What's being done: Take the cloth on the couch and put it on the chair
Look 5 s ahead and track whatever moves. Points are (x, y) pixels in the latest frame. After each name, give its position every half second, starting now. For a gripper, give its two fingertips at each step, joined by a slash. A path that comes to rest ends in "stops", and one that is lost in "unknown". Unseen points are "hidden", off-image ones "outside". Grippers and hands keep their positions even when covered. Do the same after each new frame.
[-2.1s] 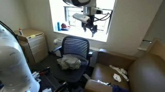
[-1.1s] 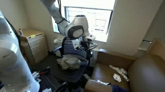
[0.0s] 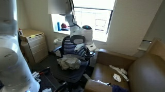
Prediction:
gripper: (87, 61)/(89, 54) (87, 61)/(89, 55) (86, 64)/(88, 58) (88, 65)/(91, 59) (93, 68)/(96, 62) (94, 77)/(100, 72) (94, 80)/(100, 75) (94, 83)/(101, 80) (94, 79)/(101, 77) (94, 82)/(101, 82) (92, 85)/(100, 84)

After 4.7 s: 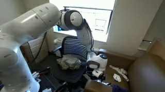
white cloth: (102, 84) (102, 84) (102, 84) (102, 84) (102, 84) (102, 82) (103, 78) (106, 70) (108, 56) (104, 42) (87, 42)
gripper: (93, 82)/(101, 82) (92, 85)/(99, 85) (92, 87)/(100, 87) (93, 89)/(101, 89) (95, 89)/(99, 89) (99, 87)/(99, 87) (106, 69)/(106, 69) (109, 58)/(109, 58) (113, 42)/(113, 42) (108, 28)/(108, 28) (87, 21)/(87, 21)

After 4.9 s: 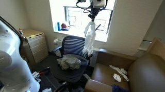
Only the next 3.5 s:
white cloth: (89, 39) (80, 50) (71, 59) (71, 58) (69, 58) (69, 51) (65, 52) (66, 62)
gripper: (93, 21)/(93, 21) (76, 36)/(76, 36) (73, 46)/(73, 46) (72, 45)/(72, 45) (72, 46)/(72, 46) (68, 40)/(68, 40) (70, 34)/(70, 32) (70, 34)/(70, 32)

